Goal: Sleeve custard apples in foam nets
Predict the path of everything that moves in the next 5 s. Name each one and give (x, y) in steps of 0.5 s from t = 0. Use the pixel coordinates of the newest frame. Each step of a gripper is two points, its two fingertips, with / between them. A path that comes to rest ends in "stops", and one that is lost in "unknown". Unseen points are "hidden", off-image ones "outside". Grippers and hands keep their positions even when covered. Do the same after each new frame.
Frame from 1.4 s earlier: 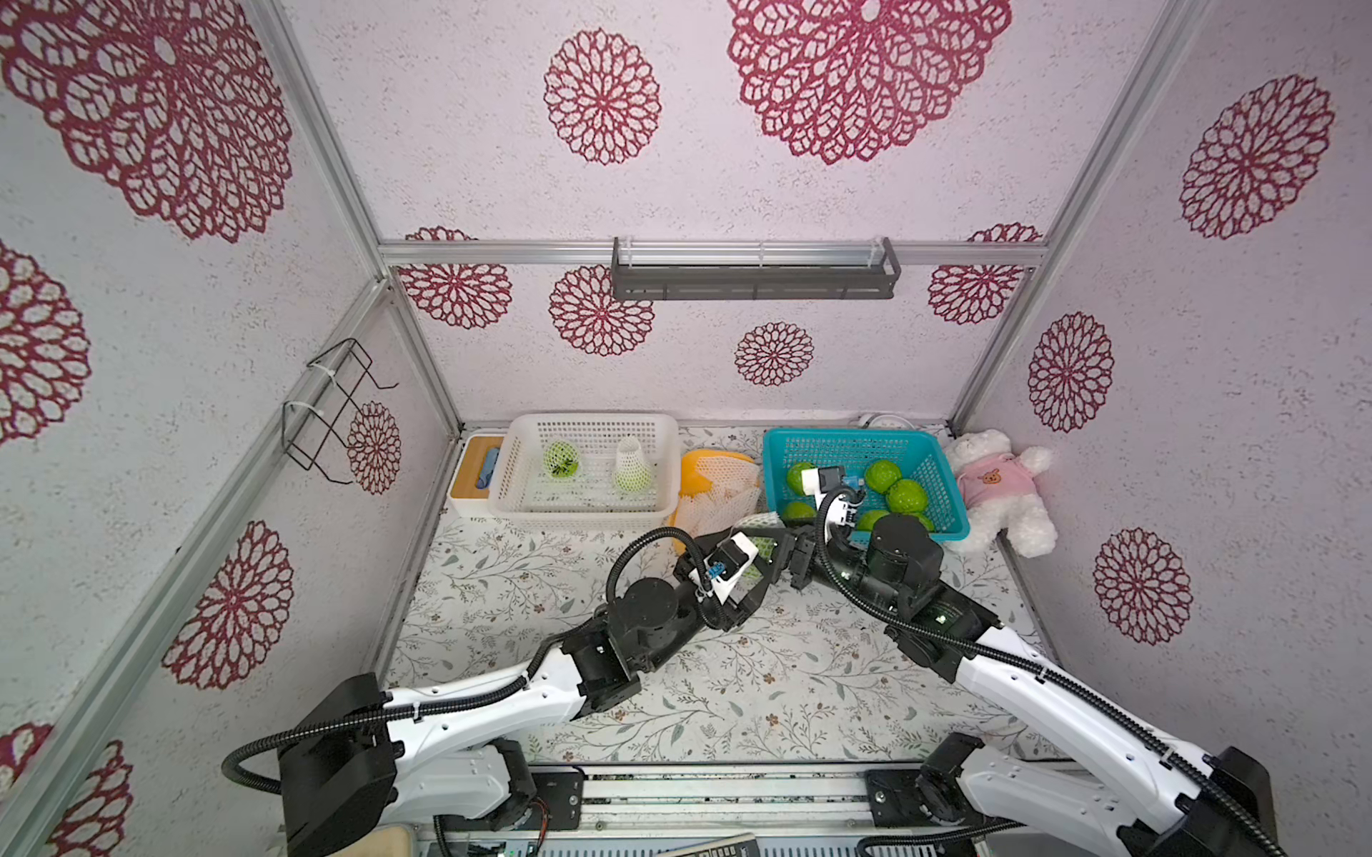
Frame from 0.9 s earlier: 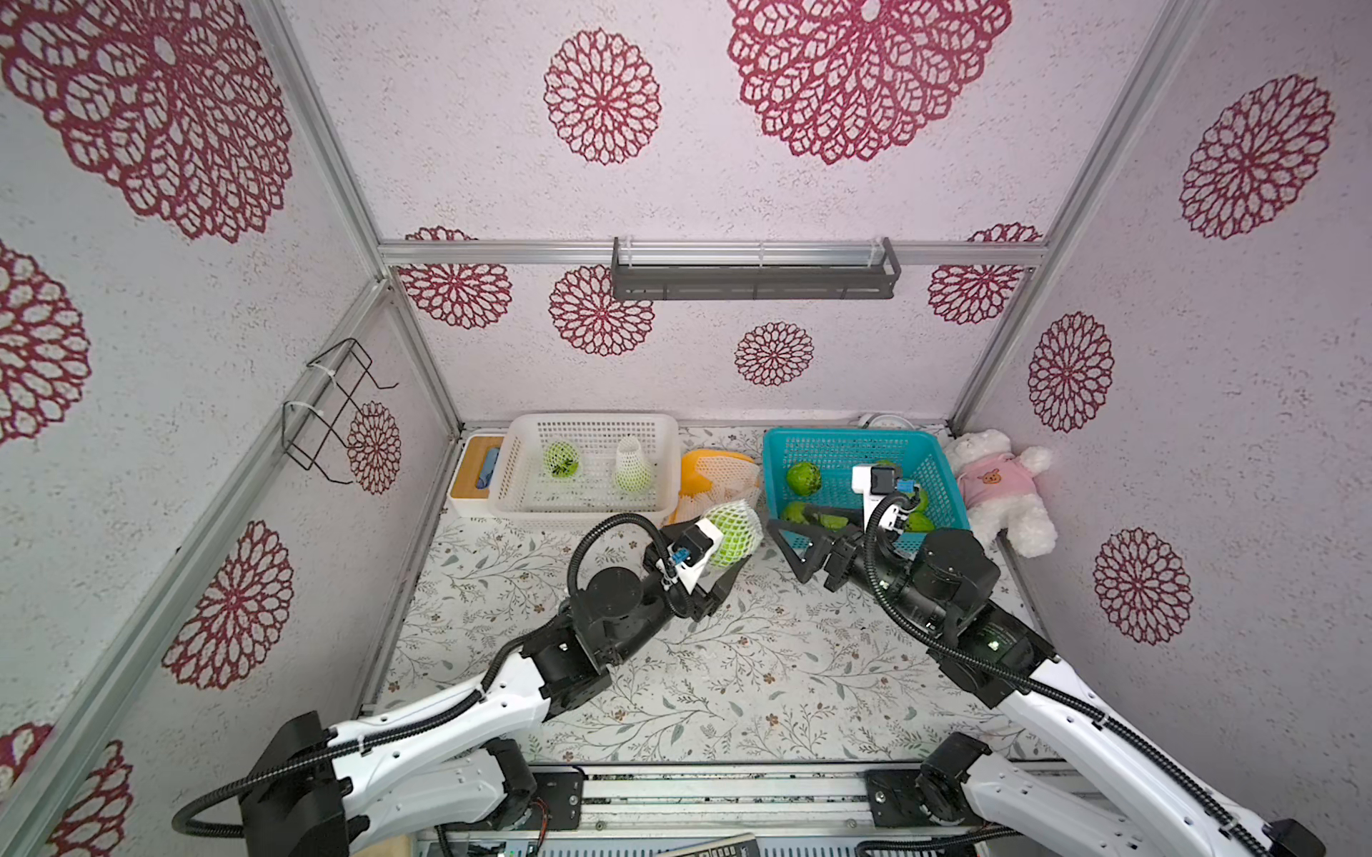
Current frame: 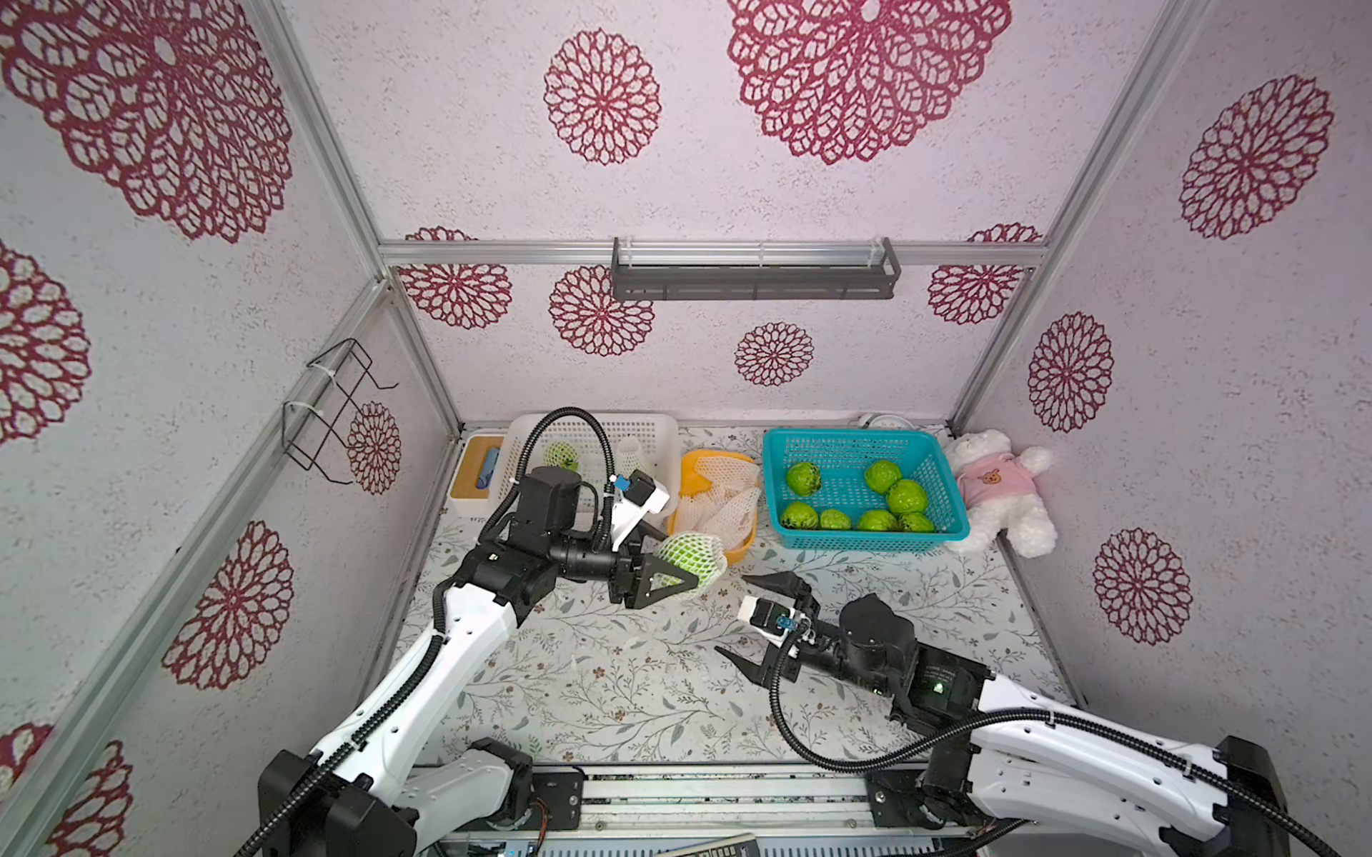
green custard apple in white foam net: (692, 559) (694, 580) (707, 605) hidden hidden hidden hidden (600, 471) stops
robot's left gripper: (685, 553)/(694, 580) (682, 560)/(698, 609) (704, 587)/(705, 635) (635, 514)/(659, 558) (558, 442)/(597, 450) (569, 459)/(602, 461) (575, 465)/(608, 464) (575, 466)/(612, 464) (571, 466)/(615, 464) (563, 450)/(608, 448) (514, 402)/(570, 398)
robot's right gripper: (717, 648)/(742, 581) (727, 578)/(752, 525) (729, 604)/(746, 578) (769, 562)/(807, 527) (782, 517)/(833, 486) (758, 504)/(807, 473) (755, 502)/(804, 472) (756, 499)/(805, 469) (756, 499)/(805, 469) (756, 499)/(805, 469) (771, 462)/(827, 436)

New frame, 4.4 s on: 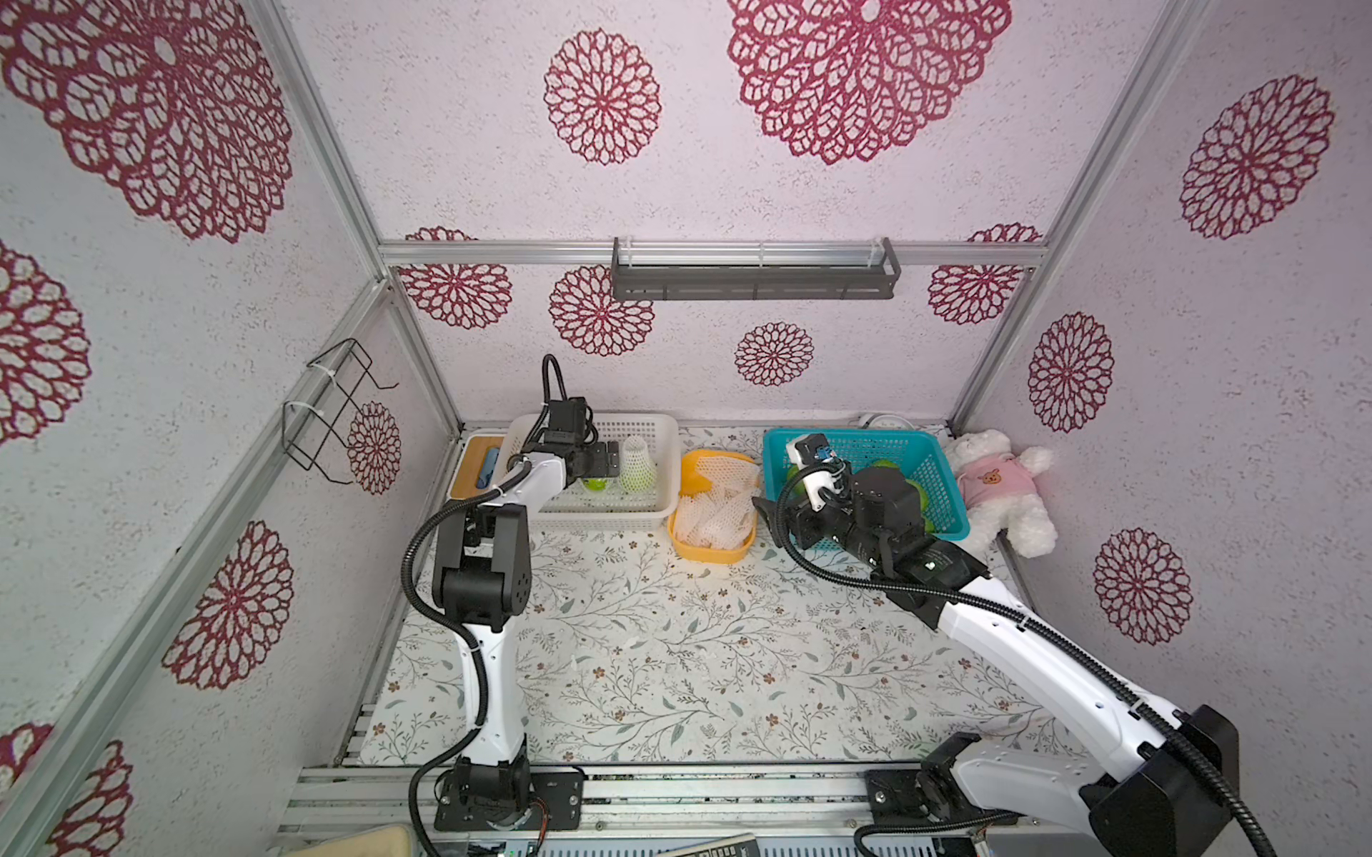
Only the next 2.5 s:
robot's left gripper: (567, 459)/(612, 457) (526, 419)/(579, 415) (449, 430)/(521, 423) (467, 577)/(525, 558) (465, 547)/(519, 531) (467, 542)/(519, 526)
robot's right gripper: (756, 499)/(805, 469) (765, 471)/(820, 443) (854, 469)/(924, 464) (905, 578)/(966, 591) (895, 553)/(951, 564) (886, 540)/(941, 547)

